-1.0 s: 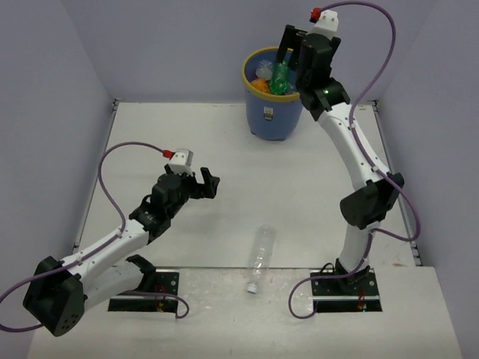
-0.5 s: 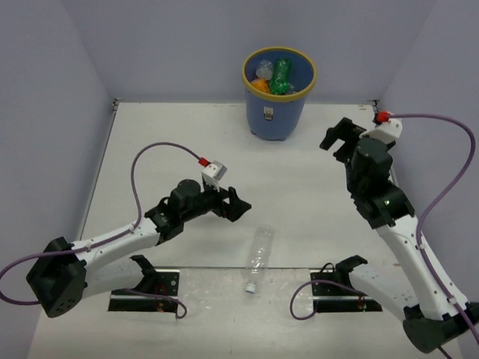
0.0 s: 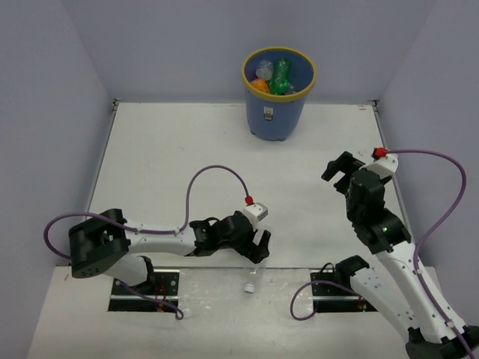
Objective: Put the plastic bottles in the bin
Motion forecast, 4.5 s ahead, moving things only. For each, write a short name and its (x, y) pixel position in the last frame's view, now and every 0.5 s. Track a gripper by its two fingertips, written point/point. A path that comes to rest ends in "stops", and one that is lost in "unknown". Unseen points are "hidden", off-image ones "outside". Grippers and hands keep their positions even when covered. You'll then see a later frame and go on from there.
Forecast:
clear plastic bottle with white cap: (259, 257) (253, 242) (251, 173) (268, 64) (270, 54) (273, 62) (273, 74) stops
robot's left gripper: (250, 239)/(269, 253) (252, 230)/(266, 237) (245, 169)/(261, 173) (262, 50)/(280, 54) (265, 35)/(279, 38) (265, 46)/(286, 50) (269, 35)/(291, 45) (214, 29)/(245, 44) (172, 172)/(197, 173) (163, 174)/(188, 172)
robot's right gripper: (331, 162)/(357, 175) (327, 164)/(353, 177) (325, 168)/(349, 181) (322, 170)/(346, 183) (323, 170)/(347, 183) (321, 172)/(345, 185) (321, 172)/(345, 185) (321, 171)/(344, 185) (320, 178)/(342, 192) (319, 179)/(341, 194)

